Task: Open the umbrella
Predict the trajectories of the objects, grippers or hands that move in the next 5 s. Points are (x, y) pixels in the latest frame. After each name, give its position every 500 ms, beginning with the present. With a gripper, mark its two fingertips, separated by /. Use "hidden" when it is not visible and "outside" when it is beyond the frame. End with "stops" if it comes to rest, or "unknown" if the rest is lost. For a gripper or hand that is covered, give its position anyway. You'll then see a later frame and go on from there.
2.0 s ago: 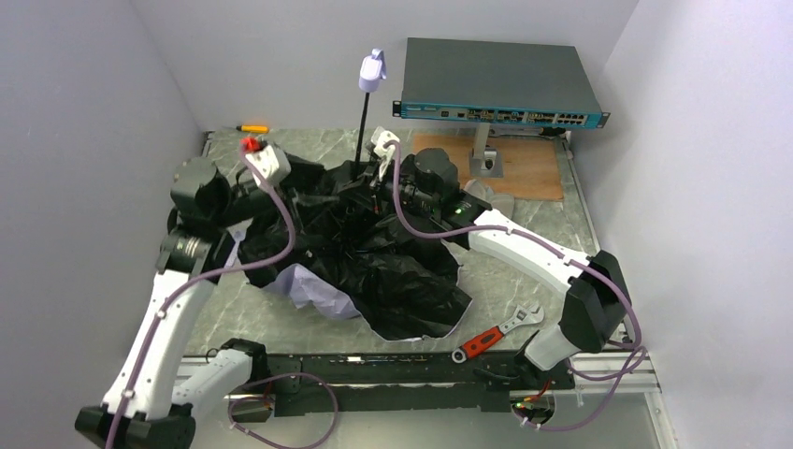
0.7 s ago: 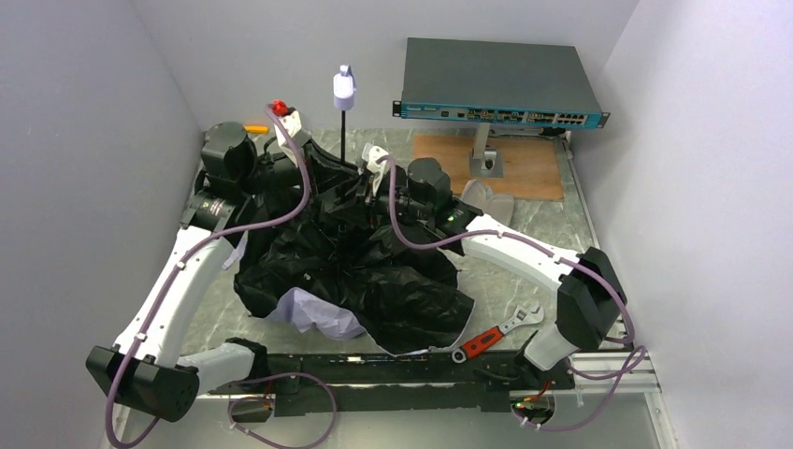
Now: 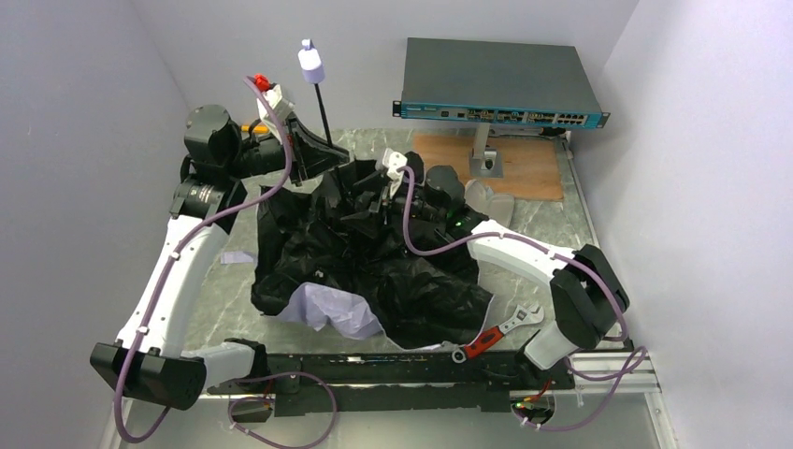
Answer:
lavender umbrella with black lining: (362, 254) (365, 242) (368, 242) (362, 254) (362, 252) (346, 256) (338, 241) (341, 239) (345, 252) (340, 258) (323, 260)
robot's left gripper: (348, 155)/(348, 156) (347, 156)/(347, 156) (349, 163)/(349, 163) (357, 181)/(357, 181) (352, 179)/(352, 180) (338, 181)/(338, 182) (329, 172)/(329, 172) (330, 156)/(331, 156) (325, 137)/(334, 152) (295, 164)/(310, 185) (329, 184)/(334, 195)
robot's right gripper: (343, 220)/(354, 188) (345, 221)/(355, 187) (371, 192)/(378, 180) (339, 214)/(340, 212) (347, 219)/(355, 211) (343, 216)/(357, 197) (349, 206)/(364, 188) (325, 202)/(333, 170) (310, 184)/(310, 182) (321, 161)/(322, 159) (308, 164)/(309, 162)

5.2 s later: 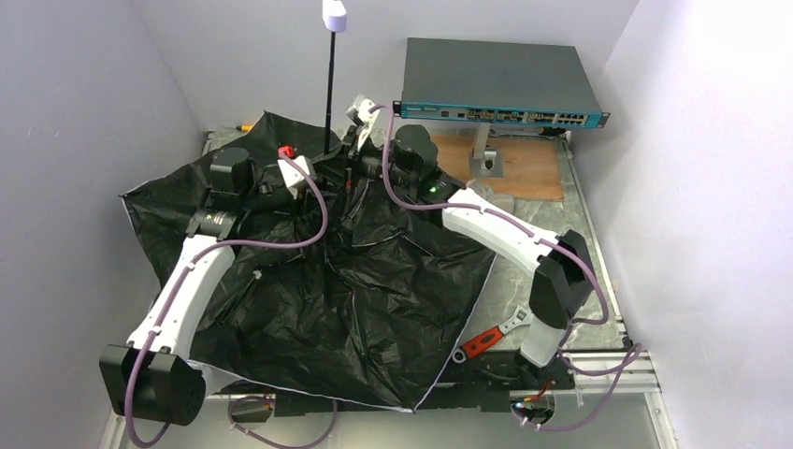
lavender umbrella with black lining: (315, 260) (301, 250) (293, 240) (296, 237) (299, 236) (306, 237) (304, 237) (258, 218) (236, 197) (194, 165) (175, 152)
robot's left gripper: (333, 188)/(336, 195) (332, 197)/(335, 204) (328, 200)/(330, 205) (329, 204)/(330, 209) (328, 205)/(329, 210) (329, 216)/(330, 221) (328, 217)/(329, 222) (303, 204)/(304, 207) (290, 180)/(292, 183) (264, 153)/(265, 157) (253, 149)/(253, 152)
robot's right gripper: (308, 164)/(309, 162) (315, 168)/(316, 166) (314, 164)/(316, 162) (316, 163)/(318, 162) (316, 161)/(318, 160) (317, 176)/(319, 175) (316, 184)/(317, 182) (319, 182)/(330, 160) (356, 233)/(368, 194) (399, 196)/(422, 174) (369, 163)/(387, 146)

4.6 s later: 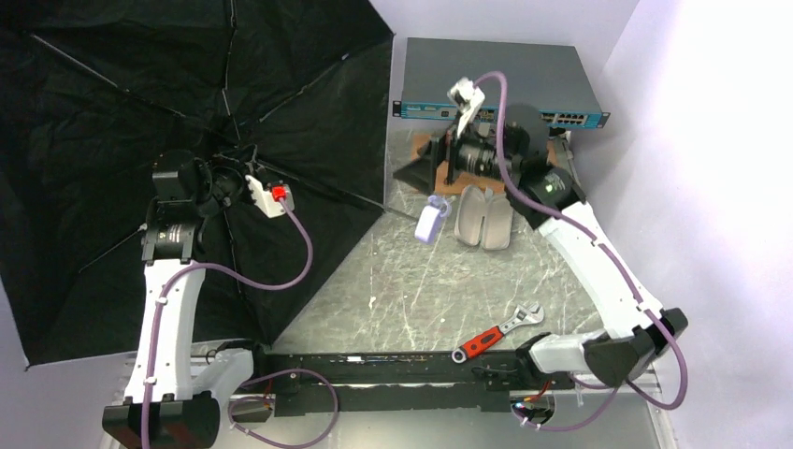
lavender umbrella with black lining: (180, 155) (174, 151) (176, 149) (176, 149) (189, 143) (217, 119) (220, 107) (217, 110) (187, 131) (180, 156) (189, 163)
robot's left gripper: (256, 148)/(257, 152) (249, 144)/(249, 147) (238, 132)/(238, 135) (238, 134)/(238, 136) (243, 130)/(243, 133) (250, 102)/(250, 105) (249, 71)/(248, 74) (252, 72)/(251, 75) (231, 77)/(230, 80) (202, 97)/(201, 100) (214, 119)/(214, 121)
robot's right gripper: (394, 172)/(417, 151) (352, 198)/(367, 178) (364, 250)/(371, 237) (371, 247)/(371, 246) (377, 243)/(377, 242) (377, 218)/(378, 216) (382, 204)/(383, 203) (385, 203)/(386, 201) (381, 236)/(383, 229) (372, 258)/(376, 242) (354, 233)/(364, 198)

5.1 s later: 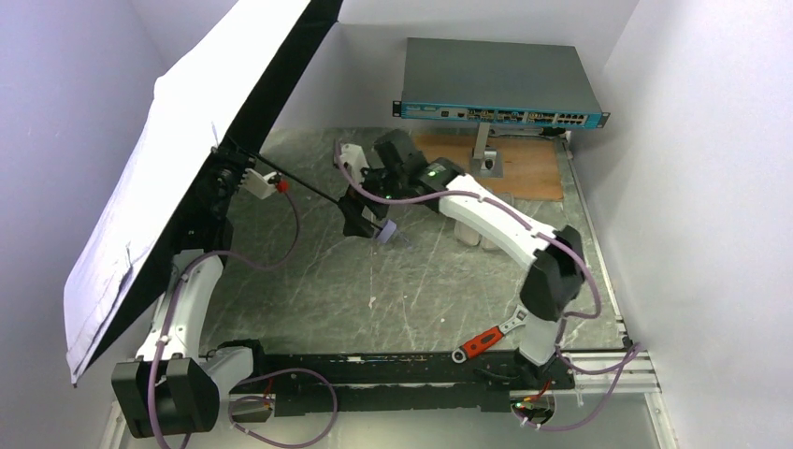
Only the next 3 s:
lavender umbrella with black lining: (192, 164) (184, 159) (194, 154) (234, 167) (254, 171) (268, 180) (268, 180)
robot's left gripper: (215, 120)/(214, 122) (220, 121)/(215, 141) (264, 182)/(271, 217) (301, 233)/(305, 266) (308, 254)/(313, 289) (332, 270)/(335, 304) (355, 244)/(366, 277)
robot's right gripper: (344, 233)/(356, 202) (331, 229)/(332, 227) (314, 225)/(315, 224) (324, 242)/(325, 240) (328, 249)/(344, 225) (375, 236)/(395, 209) (426, 247)/(451, 220)

